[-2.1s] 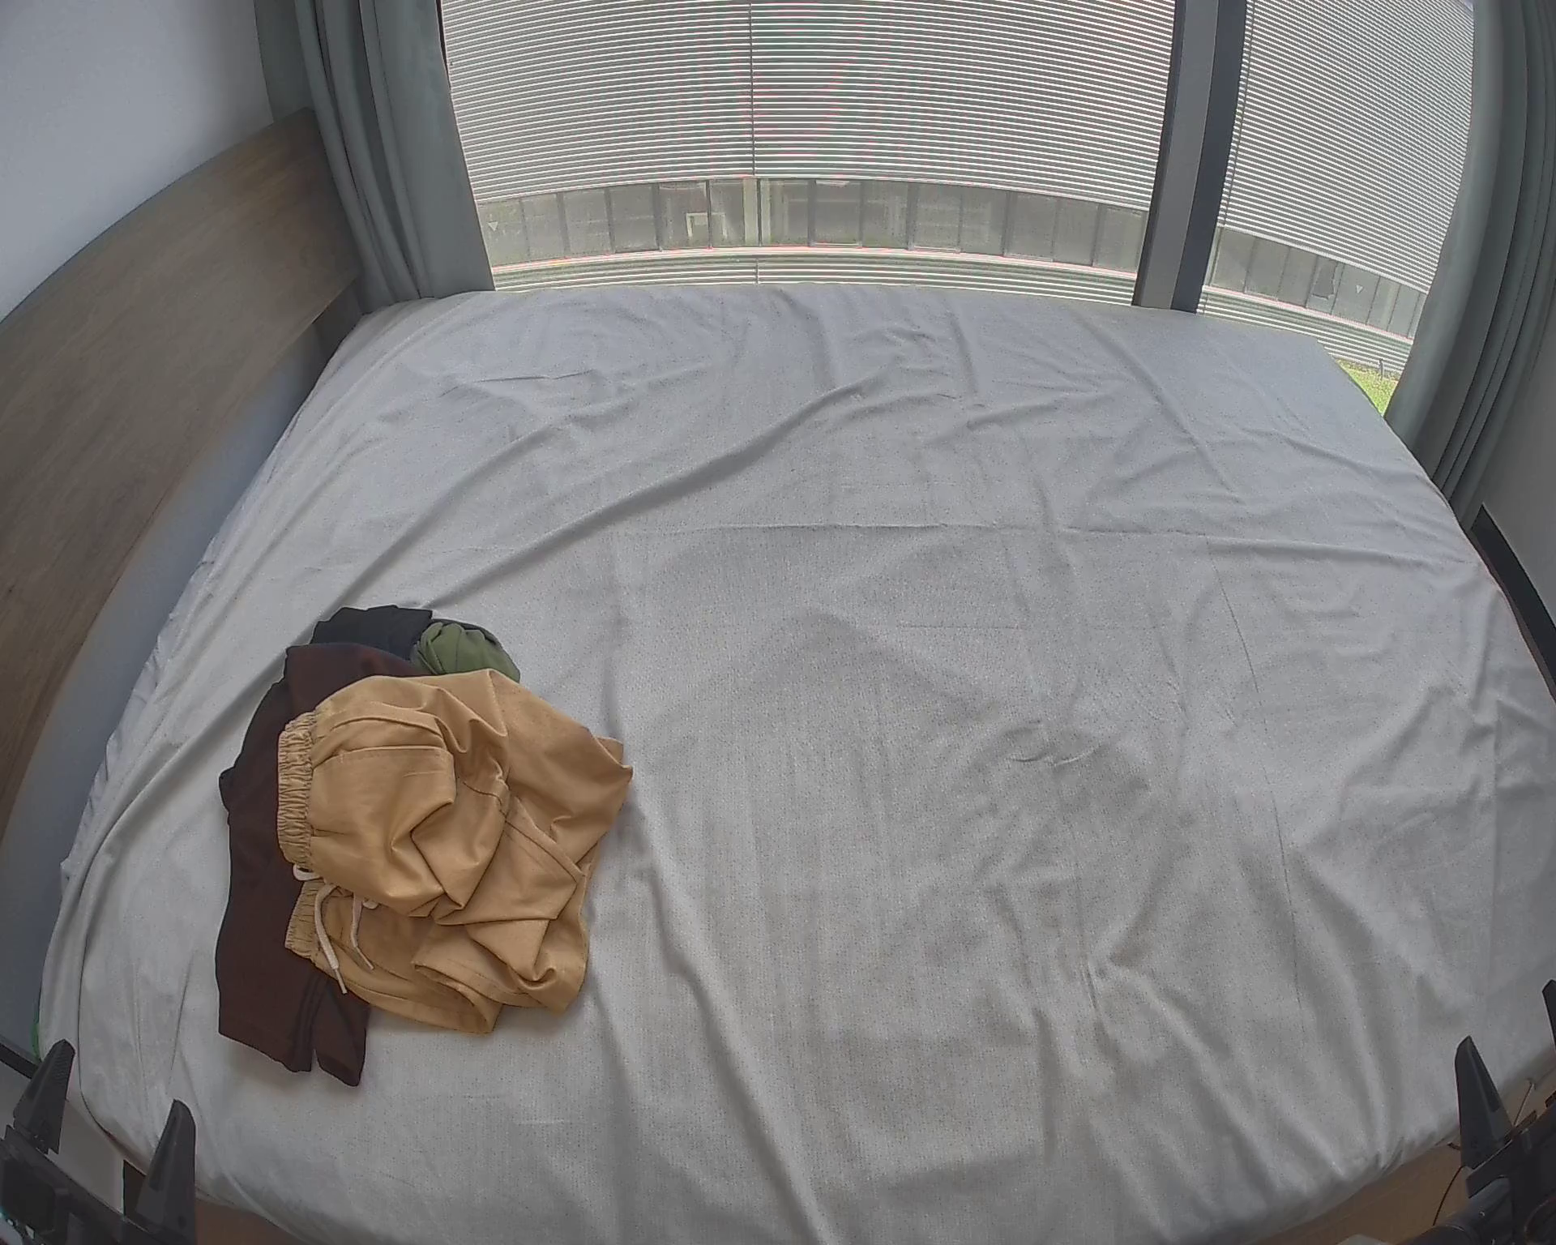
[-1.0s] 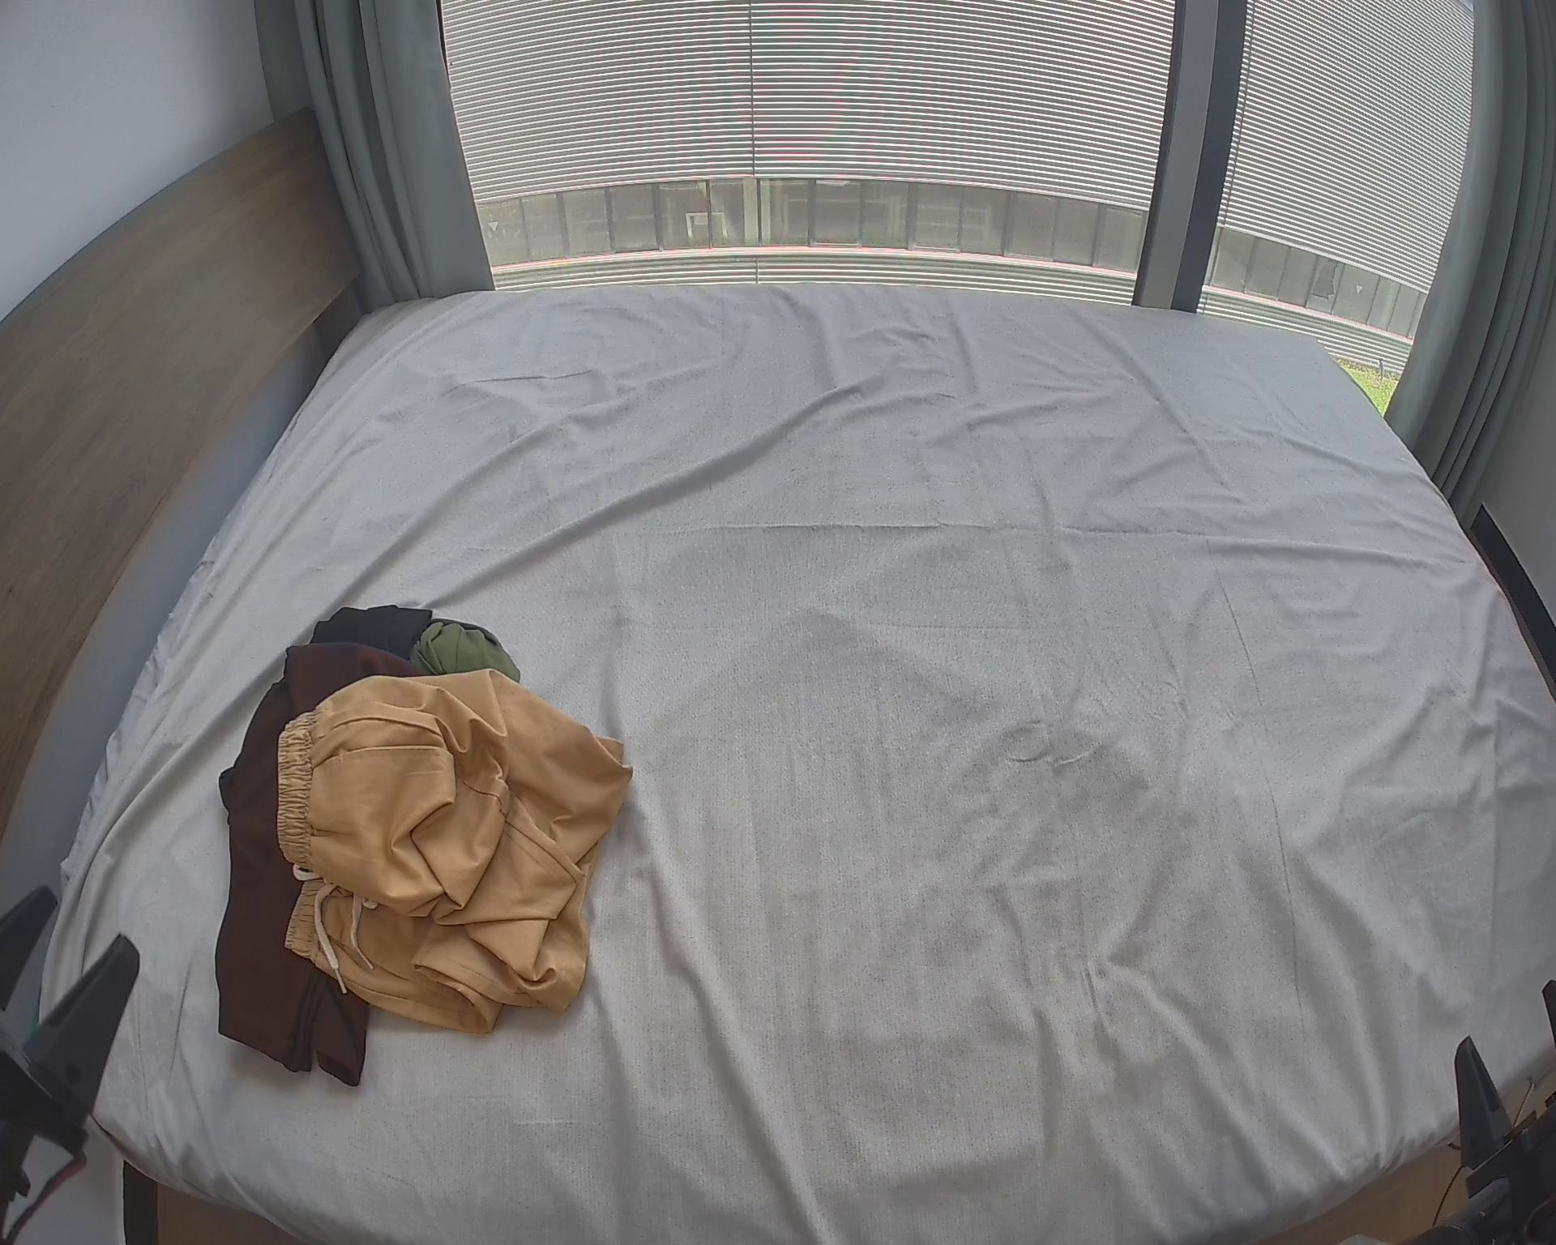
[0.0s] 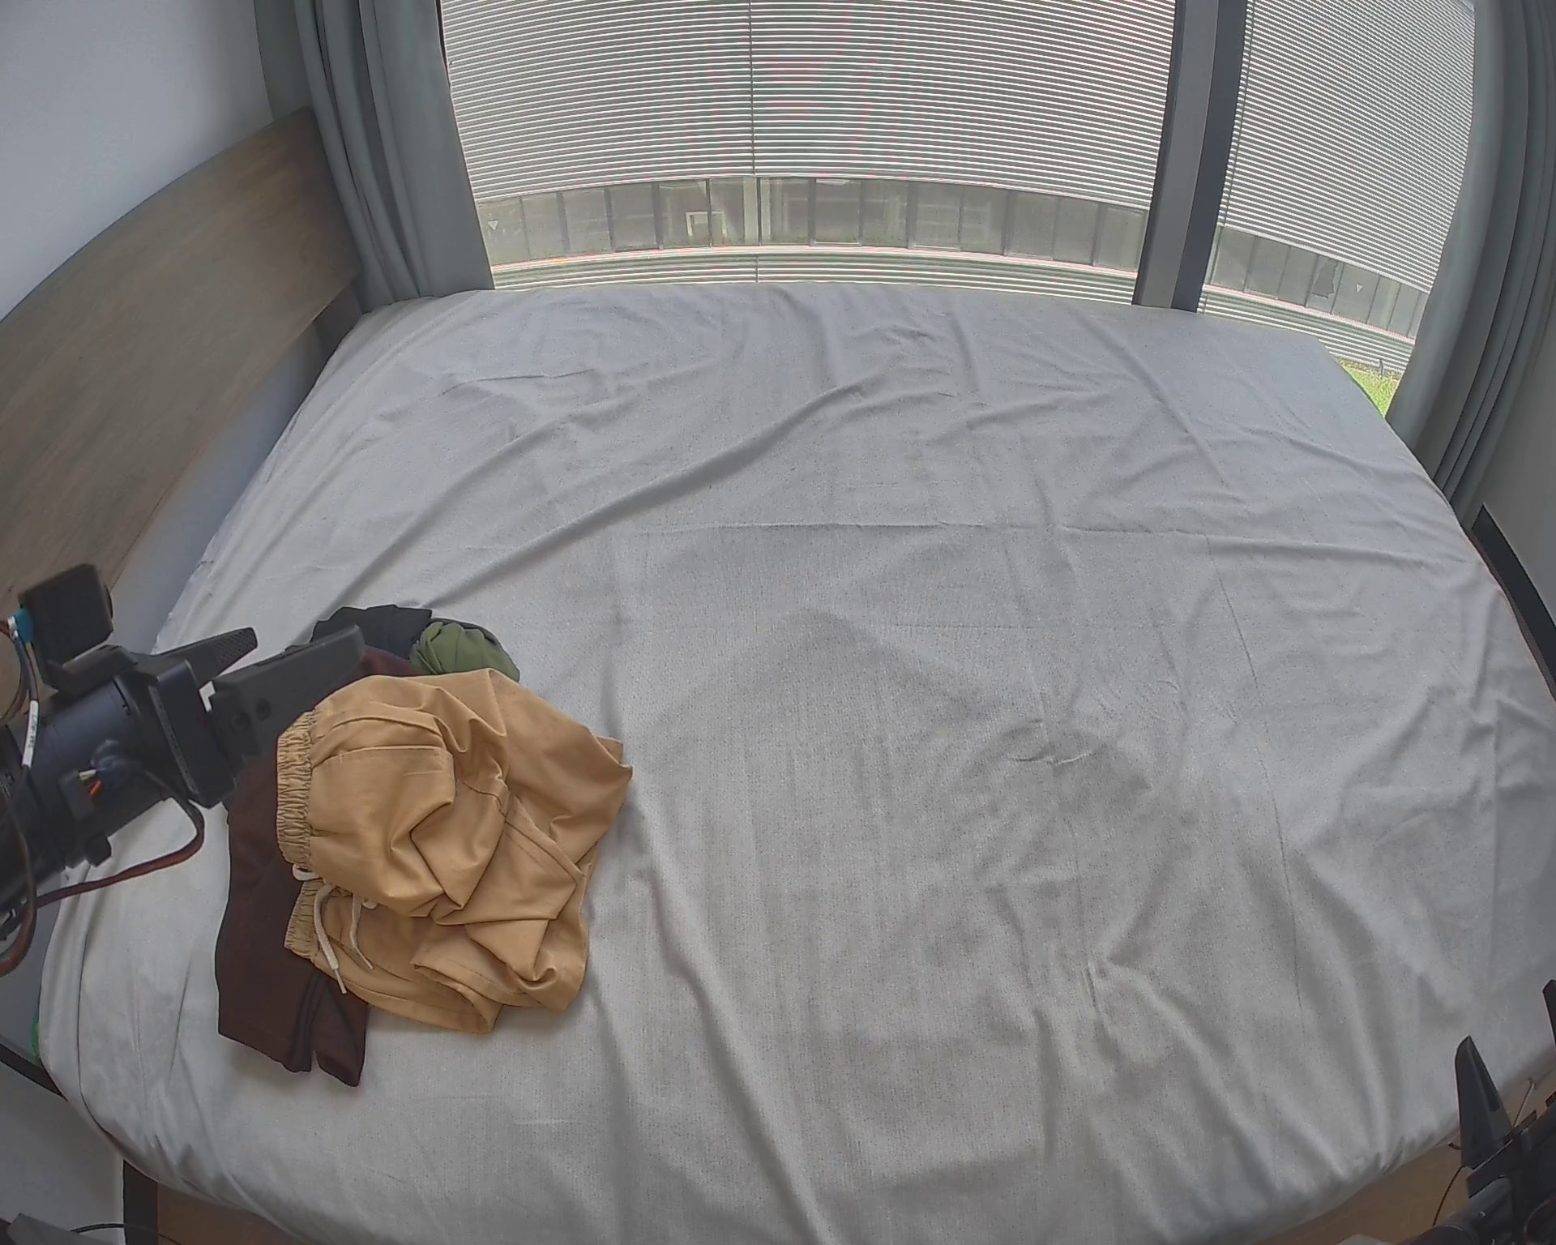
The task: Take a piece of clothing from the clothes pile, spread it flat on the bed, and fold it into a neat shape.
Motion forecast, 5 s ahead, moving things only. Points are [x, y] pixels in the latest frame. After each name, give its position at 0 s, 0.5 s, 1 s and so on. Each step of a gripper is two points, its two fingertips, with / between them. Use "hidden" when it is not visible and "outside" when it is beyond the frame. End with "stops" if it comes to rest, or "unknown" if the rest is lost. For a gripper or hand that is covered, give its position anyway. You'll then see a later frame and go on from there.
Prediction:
tan drawstring shorts: [450, 846] [450, 846] [450, 846] [450, 846] [450, 846] [451, 846] [455, 845] [461, 842] [468, 839] [523, 811] [617, 762]
robot's left gripper: [250, 633]/[350, 637] [245, 683]/[327, 676] [245, 716]/[315, 696] [247, 744]/[312, 721] [265, 775]/[324, 743] [317, 759]/[374, 718] [341, 748]/[382, 723] [385, 721]/[389, 719] [462, 660]/[465, 659] [541, 613]/[544, 612] [664, 487]/[668, 484]

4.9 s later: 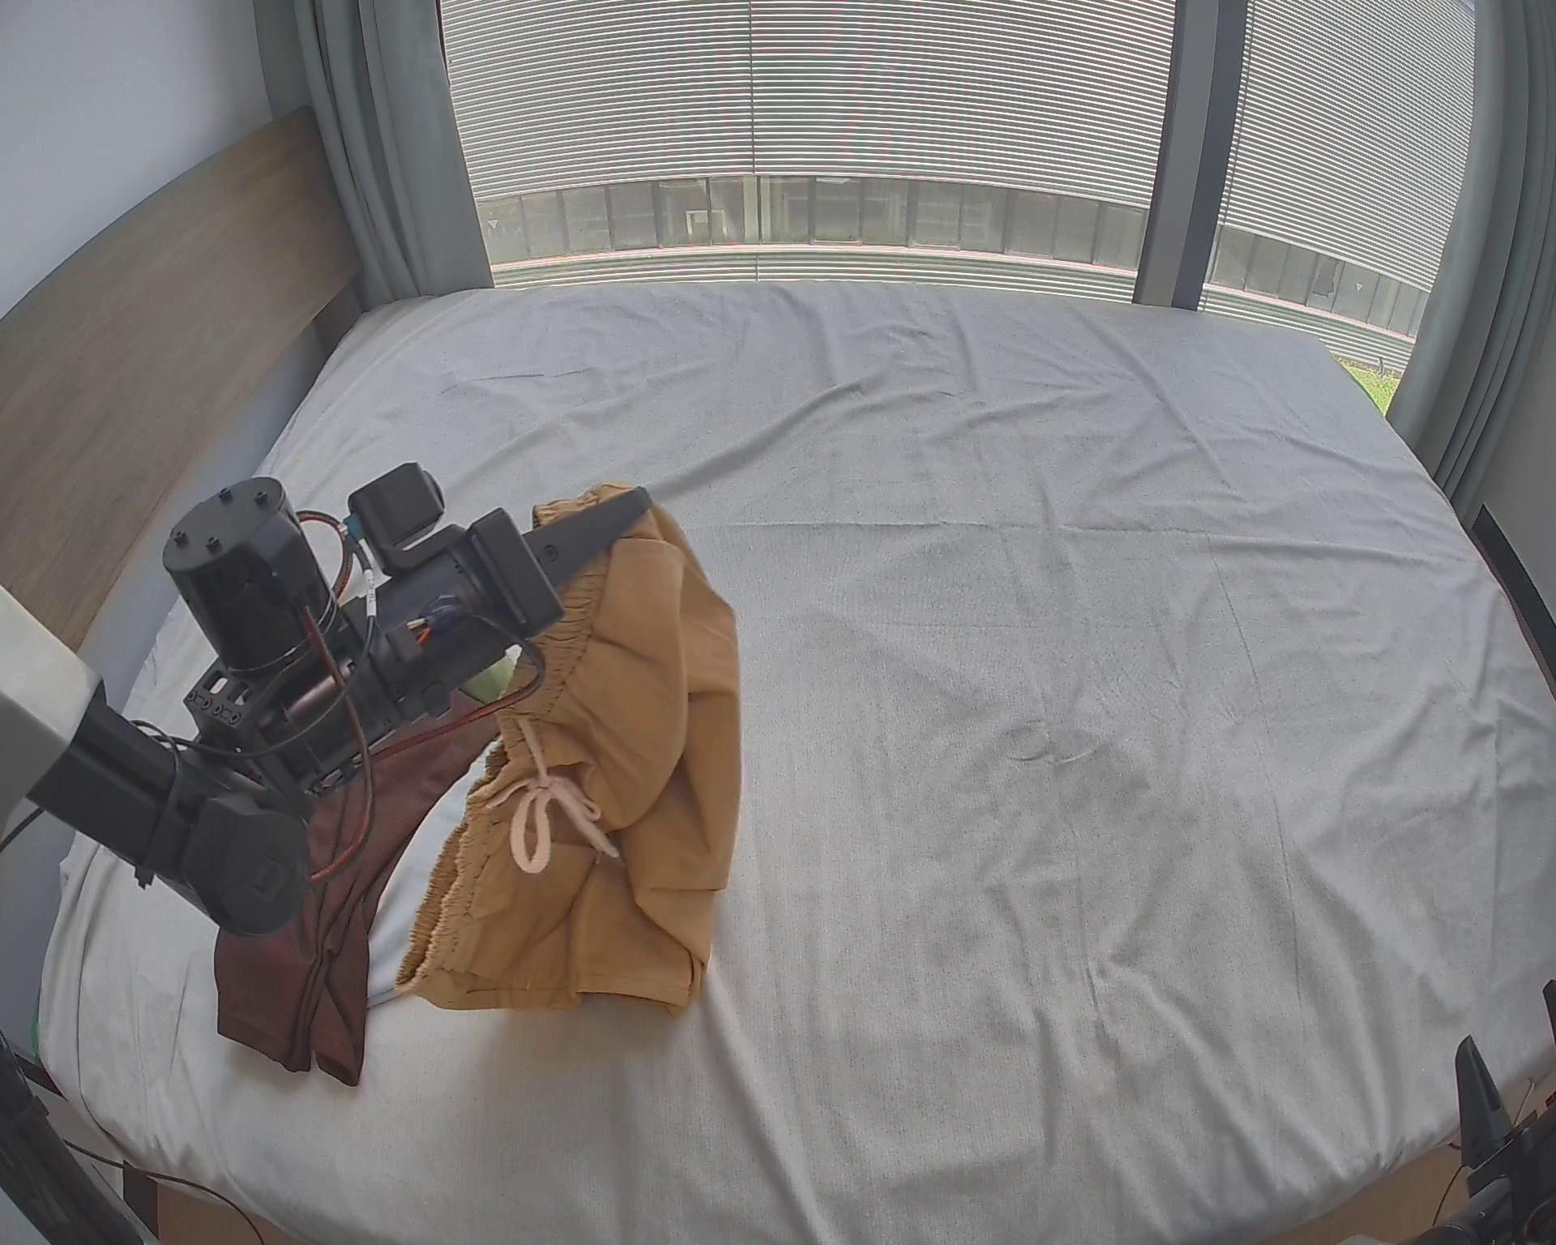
tan drawstring shorts: [588, 778] [732, 698] [895, 632] [892, 634] [889, 636] [814, 661] [778, 686] [754, 695] [732, 717] [724, 727] [724, 727]
robot's left gripper: [635, 499]/[639, 497] [785, 376]/[790, 372] [922, 254]/[927, 248] [1054, 113]/[1060, 104] [998, 168]/[1003, 160] [864, 310]/[869, 304] [759, 359]/[763, 354] [685, 389]/[688, 385] [620, 469]/[623, 466] [605, 497]/[609, 495] [605, 497]/[608, 495]
robot's right gripper: [1473, 1032]/[1552, 980] [1473, 1032]/[1552, 980] [1473, 1032]/[1552, 980] [1473, 1032]/[1552, 980] [1473, 1032]/[1552, 980] [1473, 1032]/[1552, 980] [1473, 1032]/[1552, 980] [1473, 1032]/[1552, 980] [1472, 1033]/[1552, 980] [1472, 1033]/[1551, 980] outside

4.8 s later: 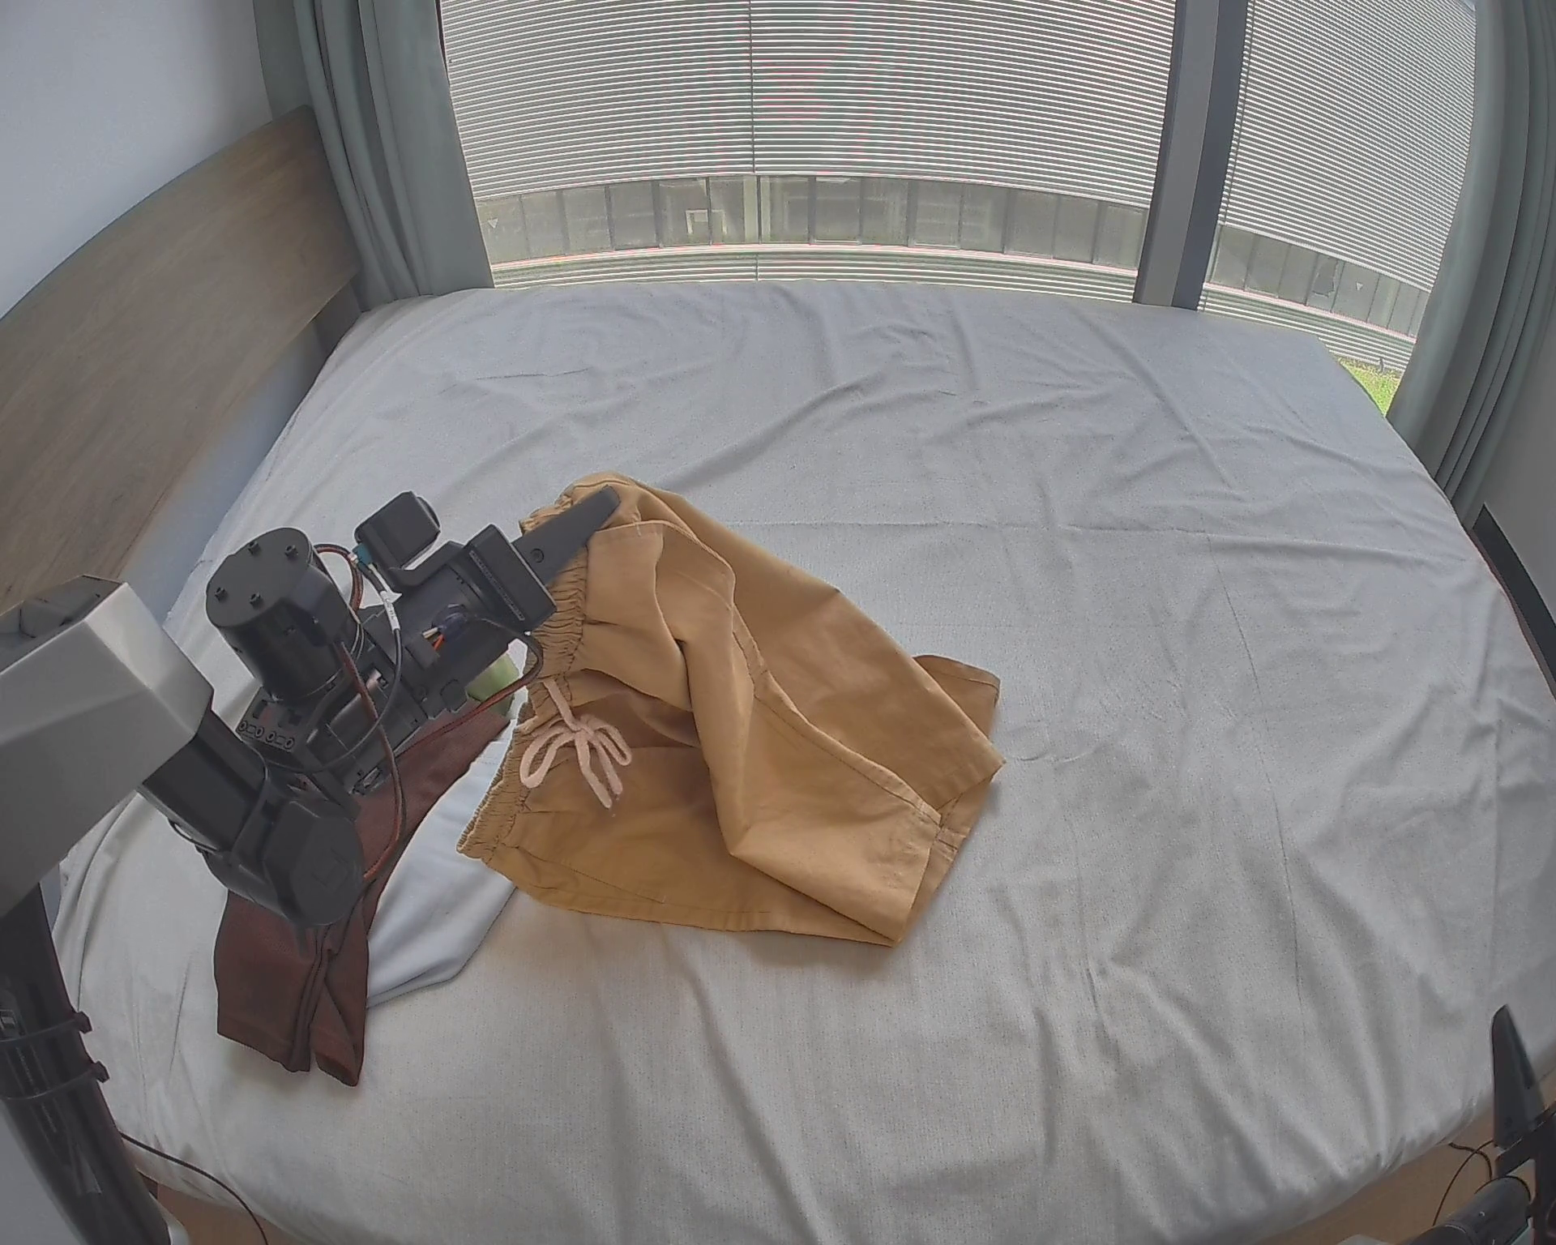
robot's left gripper: [605, 498]/[608, 495] [601, 498]/[604, 496] [586, 495]/[590, 492] [564, 489]/[567, 487] [552, 492]/[555, 489] [552, 496]/[555, 493] [555, 503]/[558, 500] [555, 503]/[558, 501] [554, 504]/[557, 501] [535, 514]/[538, 512] [536, 558]/[539, 556]
robot's right gripper: [1502, 1006]/outside outside [1319, 615]/[1371, 645] [1096, 640]/[1171, 684] [1000, 694]/[1081, 741] [937, 744]/[1018, 792] [898, 765]/[976, 813] [866, 781]/[944, 827] [882, 793]/[895, 802] [946, 735]/[950, 737] [961, 765]/[964, 767]

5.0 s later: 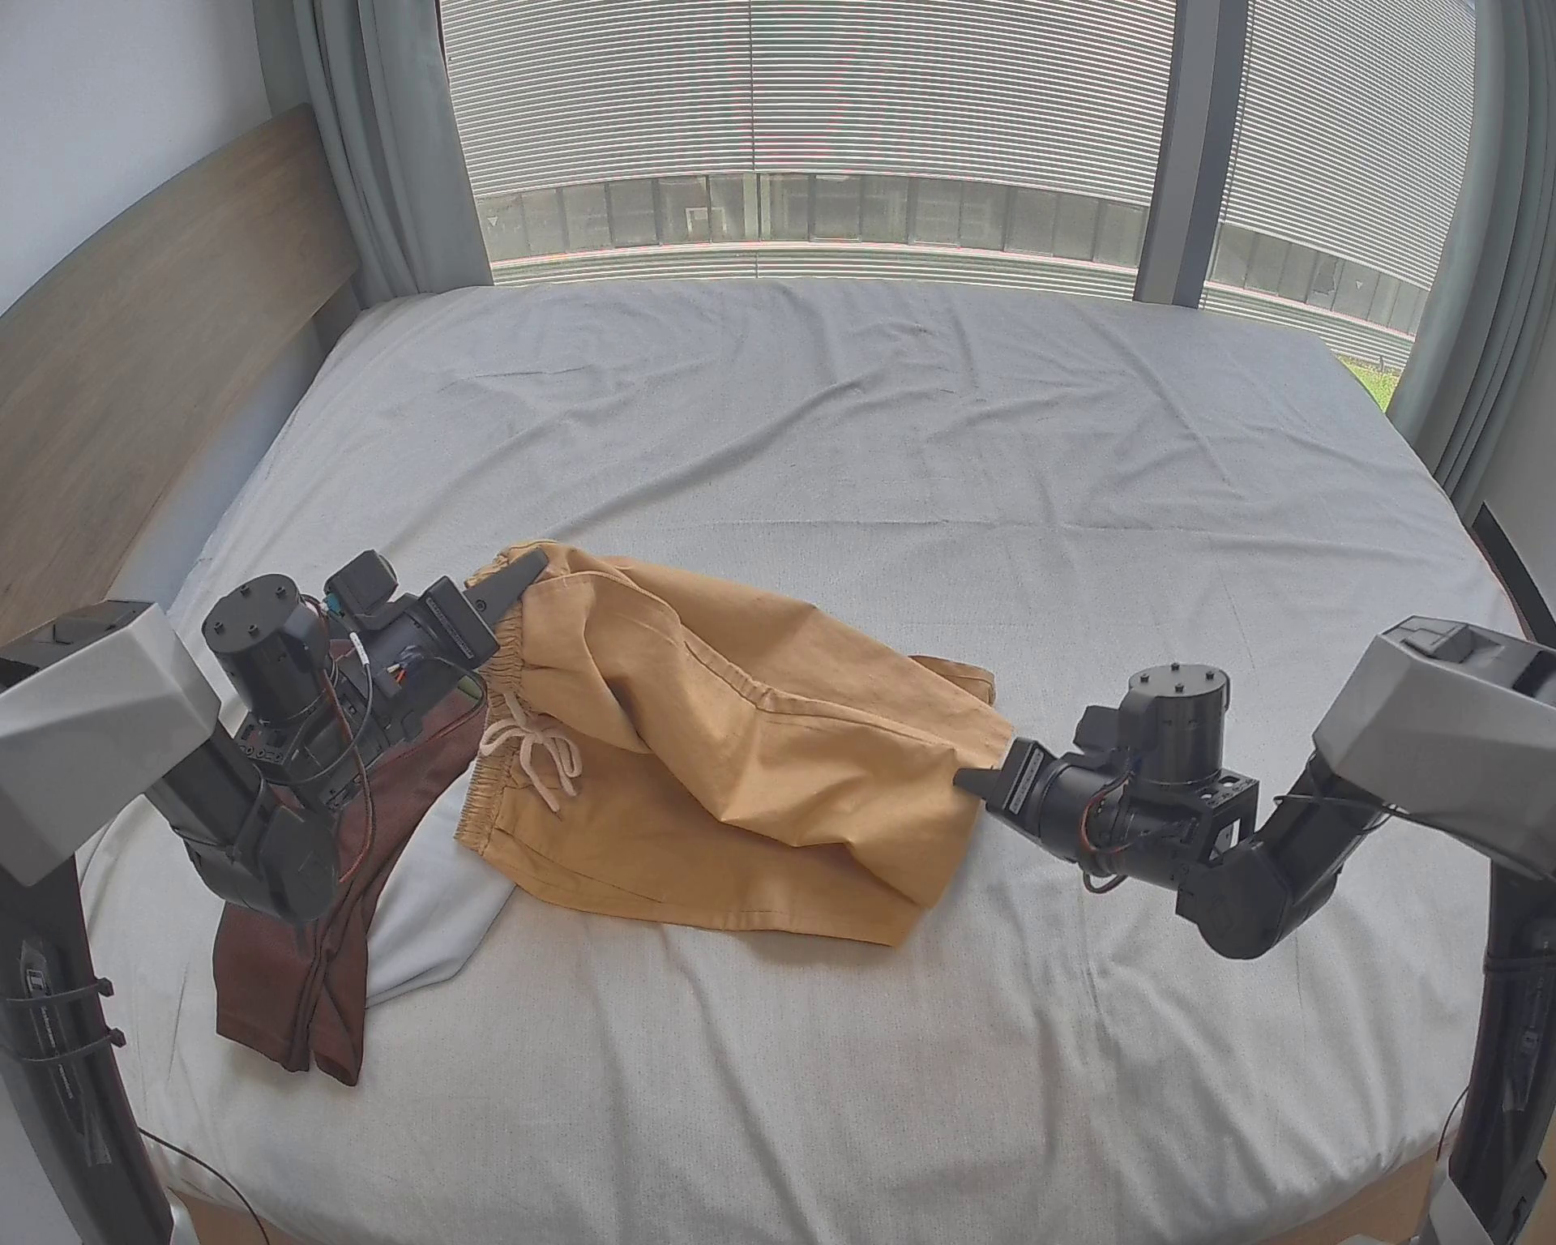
tan drawstring shorts: [720, 749] [720, 750] [720, 751] [720, 751] [722, 748] [736, 735] [760, 719] [769, 709] [770, 698] [765, 687] [758, 679]
robot's left gripper: [536, 558]/[539, 556] [533, 565]/[536, 563] [533, 564]/[536, 561] [533, 563]/[536, 561] [533, 563]/[536, 560] [531, 552]/[534, 550] [524, 536]/[526, 533] [520, 533]/[523, 531] [499, 525]/[502, 522] [491, 513]/[494, 511] [487, 485]/[490, 482]
robot's right gripper: [961, 765]/[964, 767] [925, 816]/[958, 835] [885, 779]/[951, 823] [854, 762]/[918, 807] [899, 753]/[903, 756] [988, 633]/[991, 636] [1073, 545]/[1075, 548] [1083, 529]/[1086, 532] [1100, 513]/[1103, 516] [1102, 505]/[1104, 507] [1083, 480]/[1085, 482]

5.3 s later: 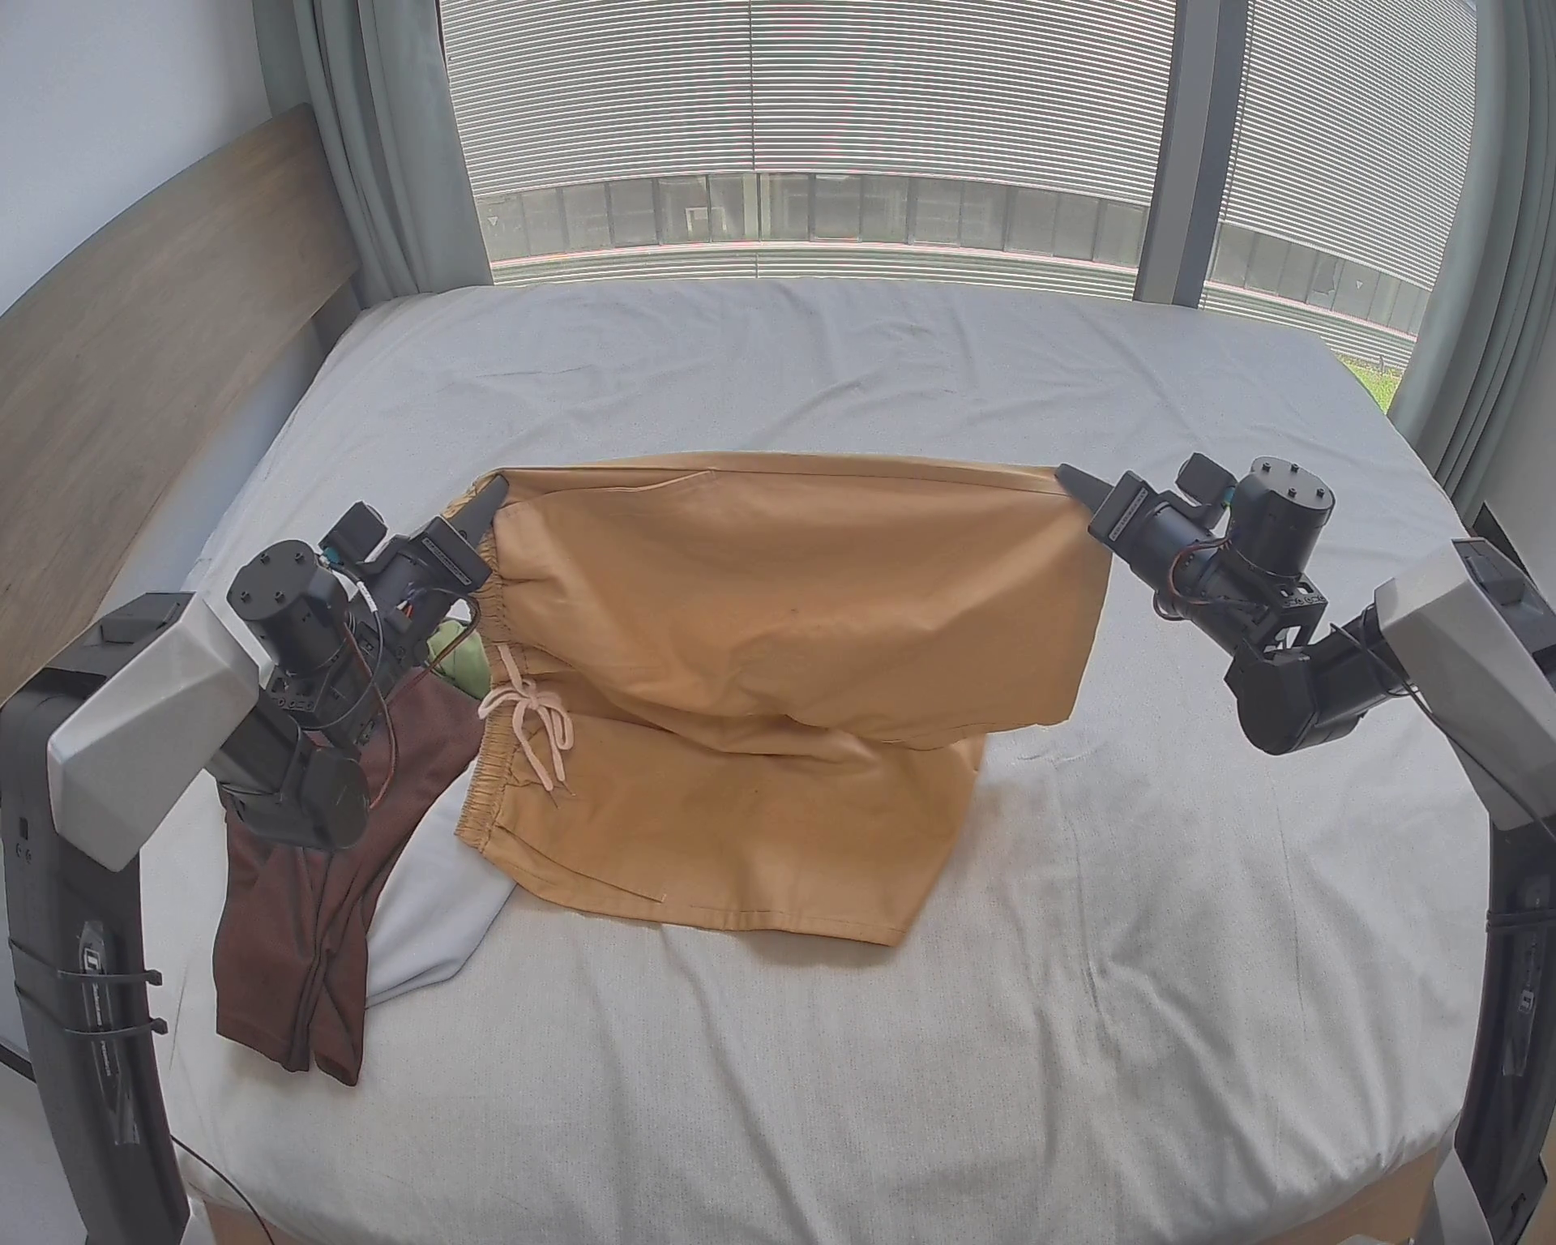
tan drawstring shorts: [754, 676] [746, 681] [742, 689] [745, 730] stops
robot's left gripper: [489, 485]/[492, 483] [494, 476]/[498, 474] [496, 486]/[499, 484] [459, 498]/[512, 461] [459, 510]/[509, 467] [455, 521]/[497, 476] [440, 538]/[486, 502] [448, 569]/[499, 545] [453, 595]/[509, 578] [453, 669]/[516, 664] [450, 708]/[513, 703]
robot's right gripper: [1070, 465]/[1073, 468] [1036, 470]/[1039, 472] [1027, 470]/[1029, 472] [980, 610]/[1028, 641] [987, 635]/[1049, 676] [968, 588]/[1051, 624] [992, 657]/[1101, 685] [1042, 433]/[1163, 485] [1025, 436]/[1130, 482] [948, 666]/[1038, 687] [921, 778]/[1005, 798]

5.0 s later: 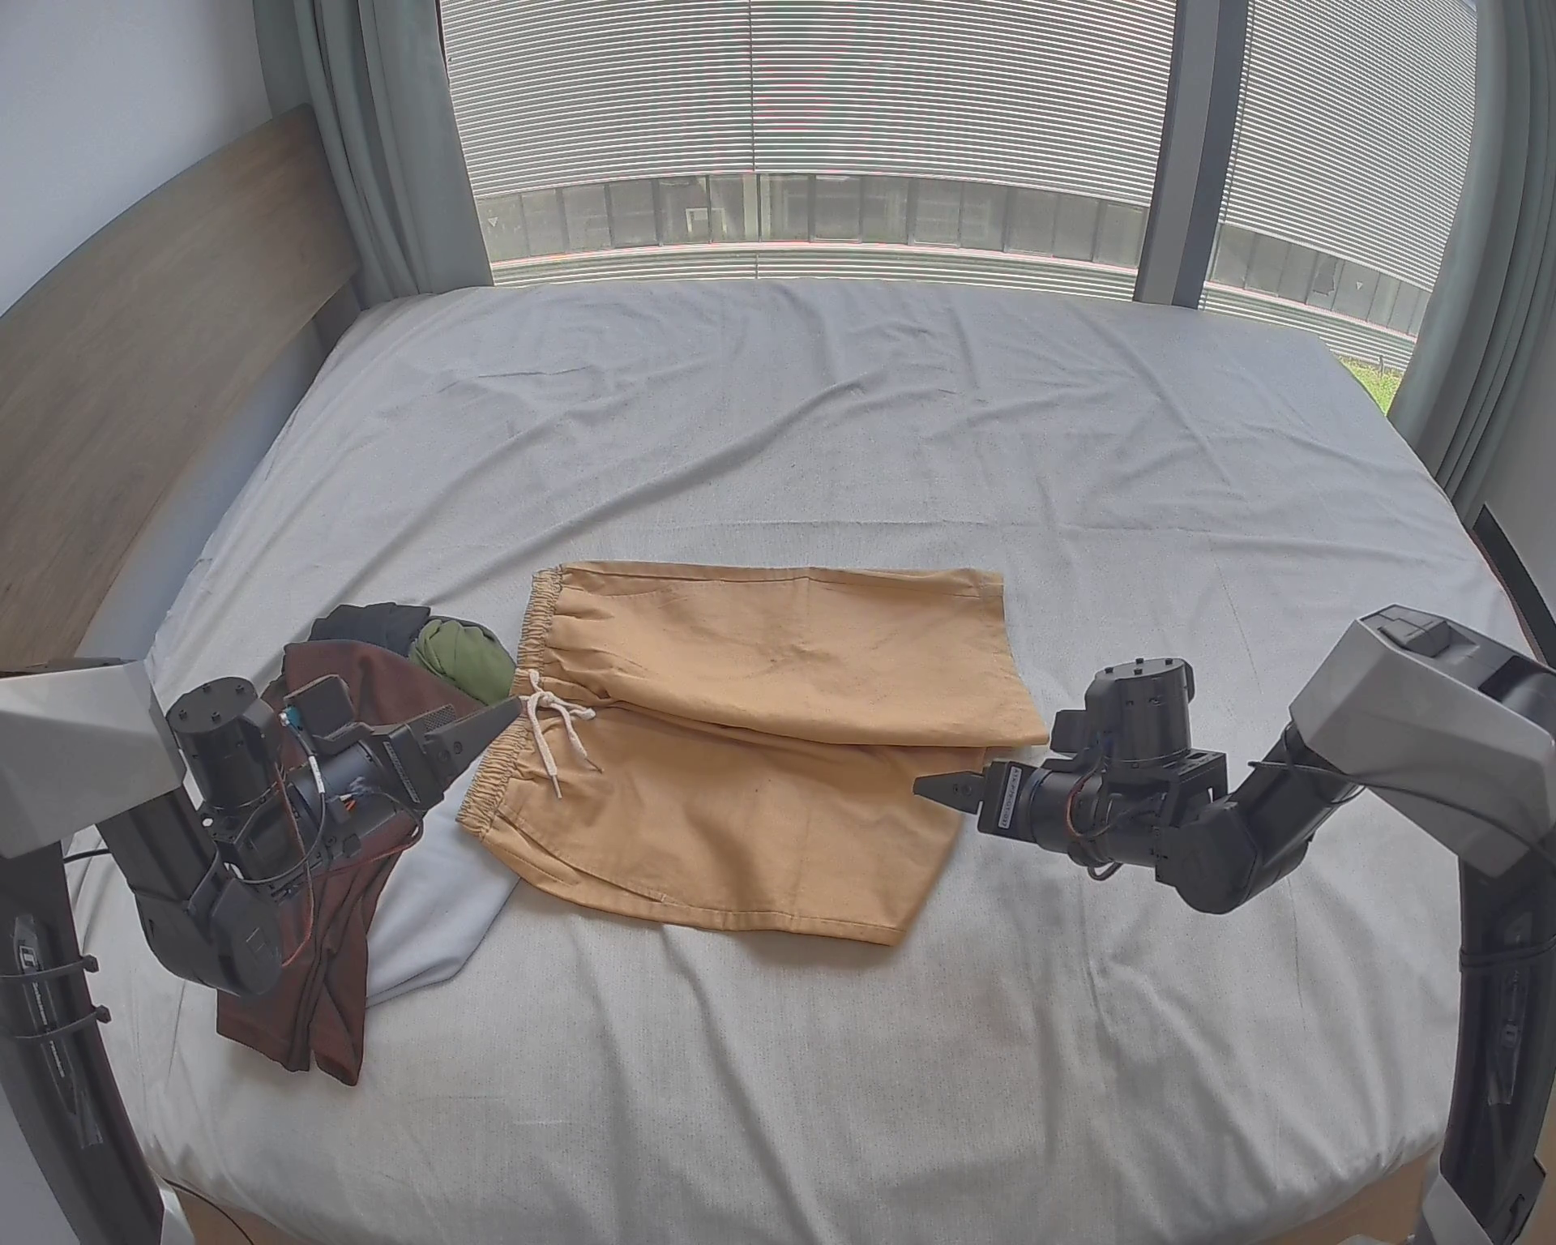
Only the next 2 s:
tan drawstring shorts: [746, 739] [746, 739] [758, 749] [769, 758] [778, 766]
robot's right gripper: [921, 778]/[1005, 798] [893, 808]/[975, 830] [923, 838]/[926, 839] [958, 870]/[962, 871] [969, 881]/[973, 882]

